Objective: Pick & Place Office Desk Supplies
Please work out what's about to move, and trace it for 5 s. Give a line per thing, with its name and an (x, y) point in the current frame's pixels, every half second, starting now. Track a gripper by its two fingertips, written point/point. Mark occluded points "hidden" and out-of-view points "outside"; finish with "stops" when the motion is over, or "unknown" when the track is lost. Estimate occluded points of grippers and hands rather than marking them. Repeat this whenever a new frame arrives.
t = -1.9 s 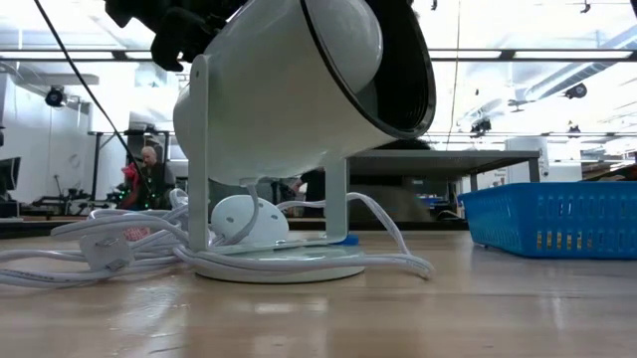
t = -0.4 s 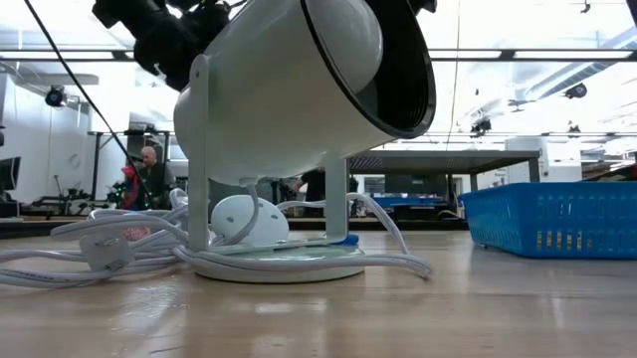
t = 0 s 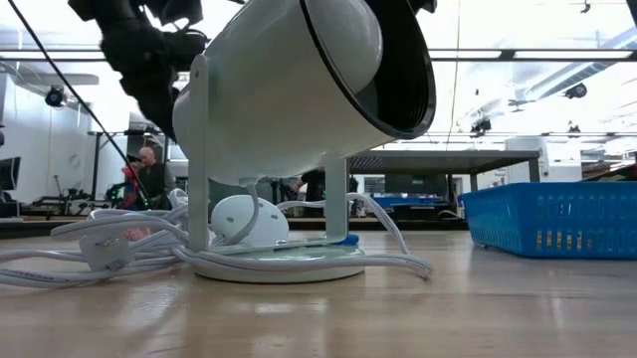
robot's left gripper: (183, 142)/(179, 135) (149, 181)/(147, 166) (137, 183)/(142, 166) (136, 185)/(149, 169) (124, 192)/(142, 182) (114, 223)/(134, 217) (118, 238)/(139, 233) (115, 249)/(136, 248) (140, 233)/(160, 226) (134, 247)/(154, 241) (128, 244)/(145, 240)

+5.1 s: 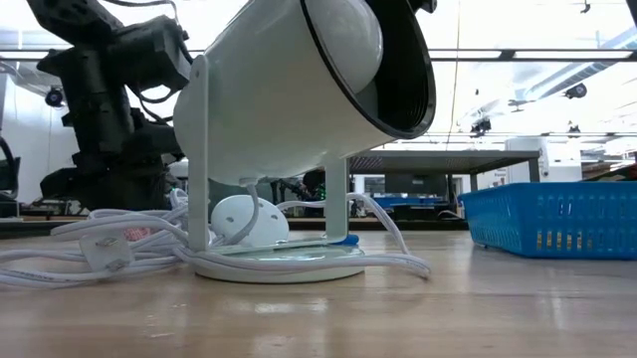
small blue plastic item: hidden hidden hidden (155, 190) (182, 131) hidden hidden hidden (248, 13) hidden hidden
robot's left gripper: (128, 244)/(143, 240) (124, 244)/(127, 243) (119, 243)/(120, 242) (152, 185)/(152, 184) (178, 137)/(178, 137) (233, 57)/(233, 56) (231, 48)/(231, 47) (231, 32)/(231, 32) (236, 16)/(235, 16) (242, 35)/(242, 34) (241, 38)/(241, 37)
robot's right gripper: (333, 102)/(333, 102) (333, 102)/(333, 102) (333, 102)/(333, 102) (333, 102)/(333, 102) (333, 102)/(333, 102) (333, 102)/(333, 102) (333, 102)/(333, 102) (329, 99)/(330, 100) (322, 93)/(323, 94) (306, 76)/(309, 80) outside

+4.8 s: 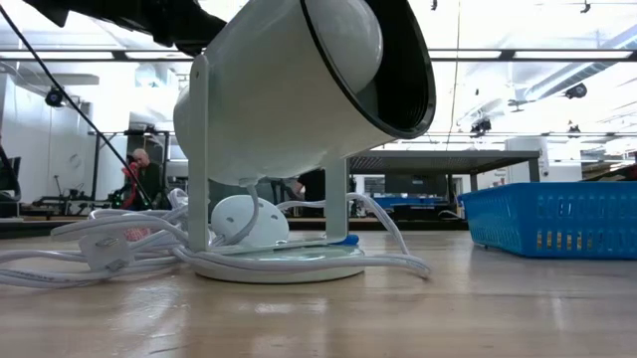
robot's right gripper: (294, 19)/(294, 26) (318, 6)/(322, 5) outside/(304, 1) (300, 5)/(305, 8) (297, 9)/(308, 15) (283, 12)/(295, 26) (266, 29)/(277, 45) (258, 34)/(266, 46) (262, 40)/(263, 41) stops

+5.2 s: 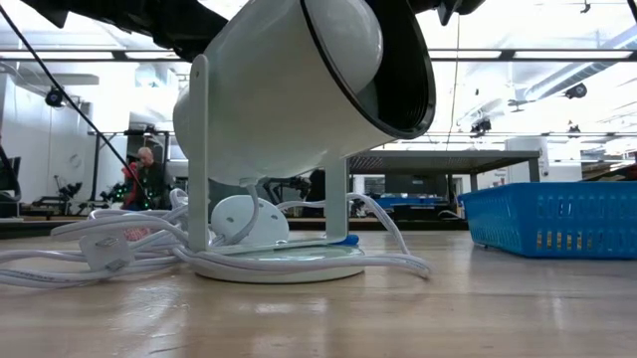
robot's left gripper: (245, 43)/(239, 33) (245, 46)/(238, 34) (245, 46)/(238, 34) (246, 40)/(239, 31) (250, 19)/(244, 13) (252, 12)/(246, 9) (252, 13)/(247, 11) (252, 15)/(247, 12) (252, 15)/(247, 12) (253, 18)/(248, 15) (248, 39)/(248, 33)
robot's right gripper: (262, 39)/(264, 40) (289, 29)/(290, 31) outside outside outside outside outside outside outside (584, 24)/(590, 33) (449, 50)/(451, 52)

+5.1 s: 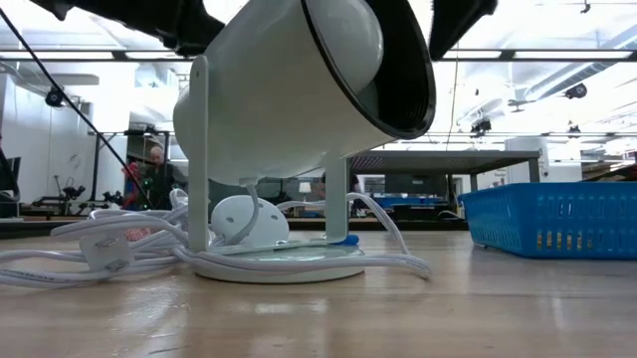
robot's left gripper: (245, 48)/(247, 42) (240, 62)/(243, 55) (240, 62)/(243, 55) (240, 62)/(243, 55) (239, 65)/(243, 55) (237, 67)/(243, 59) (235, 73)/(242, 66) (233, 79)/(239, 74) stops
robot's right gripper: (435, 58)/(437, 59) (365, 78)/(366, 81) (385, 117)/(386, 120) (436, 169)/(435, 170) (388, 179)/(393, 181) (386, 211)/(391, 213) (359, 232)/(364, 234) (343, 185)/(346, 188) (350, 192)/(352, 195) (366, 212)/(368, 213) (353, 207)/(356, 209)

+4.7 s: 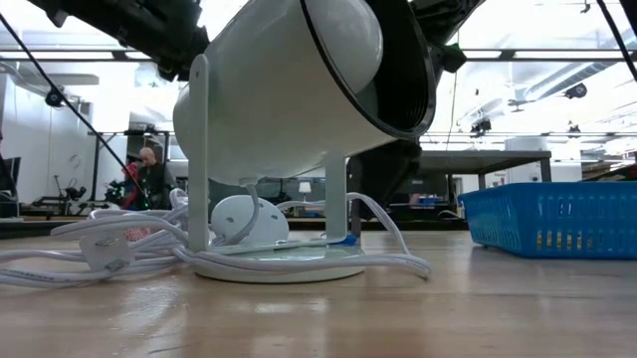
robot's right gripper: (364, 212)/(367, 214) (347, 203)/(353, 207) (342, 206)/(347, 210) (339, 218)/(344, 224) (353, 243)/(355, 247) (335, 218)/(336, 223) (336, 226)/(336, 228) (334, 226)/(335, 226) (333, 225)/(333, 225) (333, 213)/(334, 214) (336, 216)/(338, 216)

